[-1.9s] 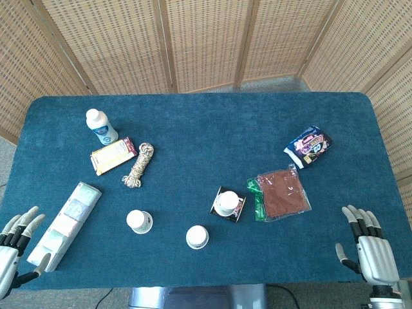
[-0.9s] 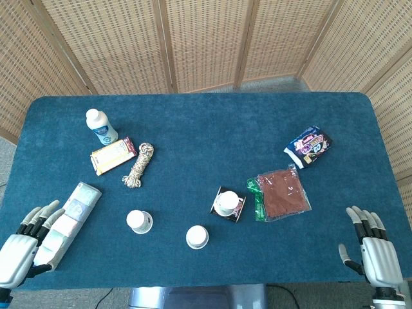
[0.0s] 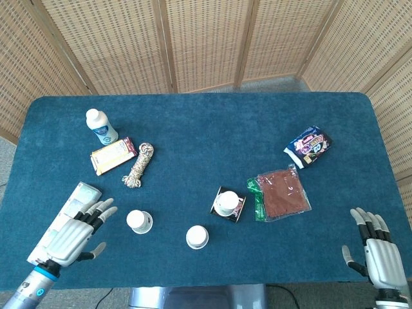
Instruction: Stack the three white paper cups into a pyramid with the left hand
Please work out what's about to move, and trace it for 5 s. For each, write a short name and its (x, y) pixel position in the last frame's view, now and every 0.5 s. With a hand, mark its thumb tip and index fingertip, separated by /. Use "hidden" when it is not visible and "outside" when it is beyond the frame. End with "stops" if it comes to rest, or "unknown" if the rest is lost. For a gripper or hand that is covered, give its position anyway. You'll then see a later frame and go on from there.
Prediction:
white paper cup: (139, 221) (139, 221) (139, 221) (140, 223) (147, 225) (163, 232) (171, 235) (176, 237) stops
left robot hand: (105, 243)/(117, 208) (123, 239)/(136, 205) (134, 236)/(147, 205) (140, 233)/(151, 210) (147, 233)/(157, 215) (164, 241)/(174, 223) (173, 243)/(183, 227) (177, 246)/(188, 229) (174, 247)/(190, 224) (164, 242)/(182, 214) (172, 226)/(194, 196)
right robot hand: (344, 247)/(352, 210) (347, 245)/(355, 209) (347, 244)/(355, 209) (347, 244)/(355, 209) (348, 244)/(356, 208) (348, 245)/(357, 209) (355, 247)/(365, 211) (359, 249)/(370, 213) (360, 249)/(371, 213) (357, 249)/(368, 213) (357, 248)/(367, 212)

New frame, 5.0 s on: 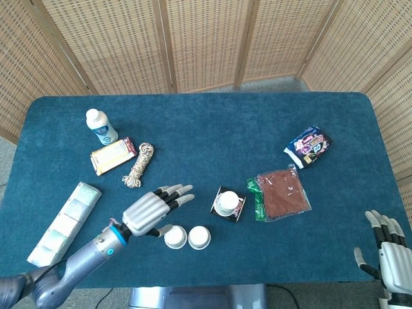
white paper cup: (227, 203) (227, 203) (227, 203) (227, 203) (225, 201) (207, 209) (193, 225) (187, 231) stops
left robot hand: (172, 226)/(194, 196) (203, 218)/(227, 192) (225, 218)/(250, 192) (231, 213)/(249, 195) (231, 211)/(243, 196) (212, 219)/(225, 204) (197, 235)/(210, 220) (192, 241)/(205, 228) (190, 244)/(207, 226) (188, 244)/(211, 219) (183, 240)/(209, 210)
right robot hand: (357, 248)/(367, 212) (360, 249)/(371, 213) (369, 252)/(382, 216) (370, 253)/(384, 217) (370, 252)/(383, 216) (362, 249)/(374, 213) (357, 248)/(368, 212) stops

